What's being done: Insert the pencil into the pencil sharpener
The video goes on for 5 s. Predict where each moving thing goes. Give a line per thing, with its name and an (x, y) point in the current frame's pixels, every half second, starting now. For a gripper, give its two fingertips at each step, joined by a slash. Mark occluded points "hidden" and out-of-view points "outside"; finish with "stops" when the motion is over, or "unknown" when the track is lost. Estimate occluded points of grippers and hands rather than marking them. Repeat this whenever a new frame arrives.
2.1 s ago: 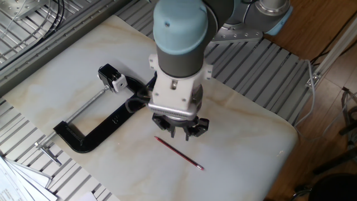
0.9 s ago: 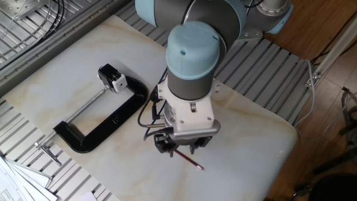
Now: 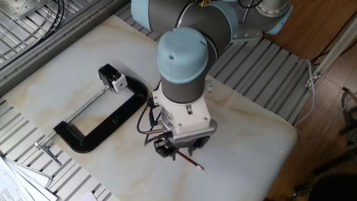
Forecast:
gripper: (188, 155)/(180, 157) (185, 150)/(184, 150) (195, 152)/(174, 157) (196, 150)/(171, 162) (192, 149)/(167, 166) (192, 150)/(169, 168) (185, 158)/(179, 162) (179, 153)/(178, 154) (191, 142)/(166, 159) (190, 144)/(168, 160) (192, 152)/(175, 167)

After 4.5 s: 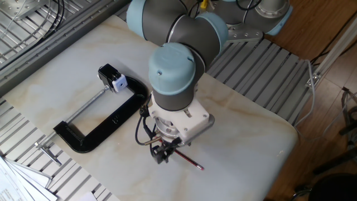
red and black pencil: (179, 153) (179, 153) (179, 153) (179, 153) (179, 153) (179, 153) (176, 150) (172, 147) (168, 143) (165, 132) (162, 119)
gripper: (190, 143)/(167, 159) (191, 152)/(174, 167) (192, 152)/(178, 167) (190, 150)/(178, 162) (191, 154)/(182, 163) (189, 154)/(182, 161) (182, 156)/(182, 156) (176, 149)/(176, 149) (172, 143)/(171, 143) (169, 137)/(169, 137) (167, 123)/(167, 123)

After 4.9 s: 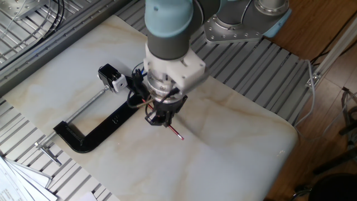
red and black pencil: (162, 119) (160, 120) (158, 121) (156, 113) (154, 106) (150, 101) (149, 100) (148, 100) (148, 99) (147, 97) (146, 96)
gripper: (167, 123)/(167, 123) (165, 122)/(165, 123) (163, 125)/(162, 125) (162, 119)/(162, 120) (160, 110)/(160, 110) (156, 105)/(156, 105) (154, 104)/(154, 104) (153, 104)/(153, 104) (153, 102)/(153, 103) (152, 100)/(152, 101) (151, 99)/(151, 100)

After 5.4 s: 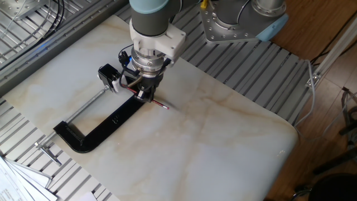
red and black pencil: (145, 97) (143, 96) (143, 95) (142, 95) (142, 95) (141, 94) (141, 95) (142, 96) (141, 96) (139, 94) (137, 94)
gripper: (150, 99)/(150, 100) (148, 99)/(148, 99) (148, 99)/(147, 99) (147, 98)/(147, 98) (146, 97)/(146, 98) (146, 97)/(146, 98) (146, 97)/(146, 98) (148, 100)/(147, 100) (148, 100)/(148, 100) (144, 97)/(144, 97) (142, 96)/(142, 96)

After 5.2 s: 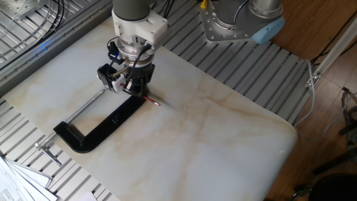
red and black pencil: (137, 93) (136, 93) (135, 94) (135, 93) (134, 93) (134, 93) (133, 92) (132, 92) (131, 91) stops
gripper: (142, 96)/(141, 96) (141, 95)/(141, 96) (140, 96)/(140, 96) (140, 96)/(139, 96) (138, 94)/(138, 94) (137, 94)/(136, 94) (134, 93)/(134, 93) (134, 93)/(134, 93) (133, 92)/(132, 92) stops

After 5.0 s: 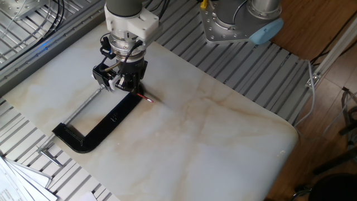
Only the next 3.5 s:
gripper: (131, 91)/(130, 91) (132, 91)/(131, 92) (137, 85)/(127, 96) (138, 82)/(126, 95) (142, 82)/(131, 93) (139, 90)/(138, 90) (137, 91)/(137, 92) (135, 92)/(134, 92)

